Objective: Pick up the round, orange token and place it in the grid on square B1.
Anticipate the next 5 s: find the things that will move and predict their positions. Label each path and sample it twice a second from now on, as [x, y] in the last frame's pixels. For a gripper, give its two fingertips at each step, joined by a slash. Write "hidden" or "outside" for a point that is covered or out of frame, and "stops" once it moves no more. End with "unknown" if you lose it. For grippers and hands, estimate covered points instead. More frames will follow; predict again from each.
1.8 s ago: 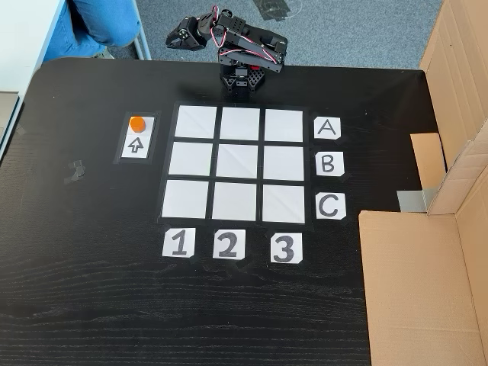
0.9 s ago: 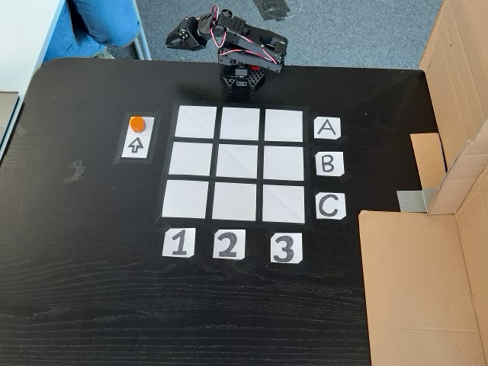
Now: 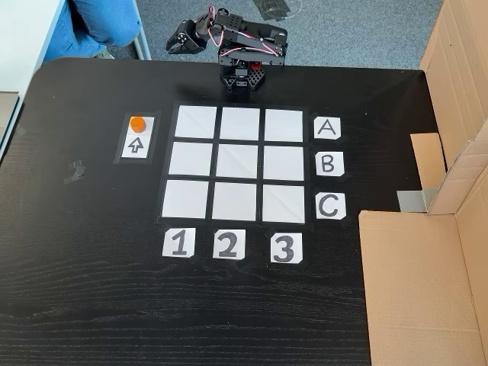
gripper: [168, 53]/[168, 53] [162, 44]/[162, 44] [155, 45]/[157, 21] [139, 39]/[139, 7] [139, 60]/[130, 28] [139, 83]/[127, 52] [143, 99]/[128, 68] [148, 106]/[132, 75] [154, 114]/[137, 84] [151, 118]/[134, 88] [149, 123]/[140, 106]

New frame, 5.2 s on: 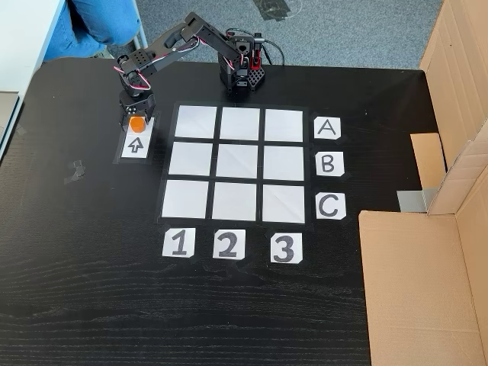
round orange token: [137, 124] [135, 118] [131, 99] [142, 91] [165, 113] [181, 131] [183, 142] [183, 148] [183, 150] stops
gripper: [149, 125]/[142, 114] [147, 124]/[143, 118] [138, 101]/[134, 95] [156, 91]/[150, 85] [184, 112]/[176, 108] [189, 133]/[181, 128] [193, 141]/[186, 137] [193, 148]/[186, 143] [194, 148]/[180, 139] [194, 133]/[166, 115] [138, 63]/[125, 37]

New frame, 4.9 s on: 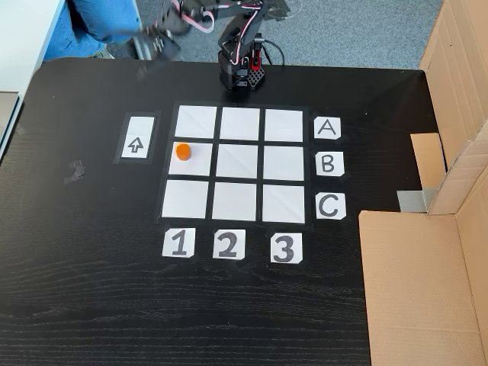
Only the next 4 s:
gripper: [147, 82]/[128, 57] [147, 28]/[149, 18] [167, 42]/[167, 42] [169, 46]/[169, 46] stops

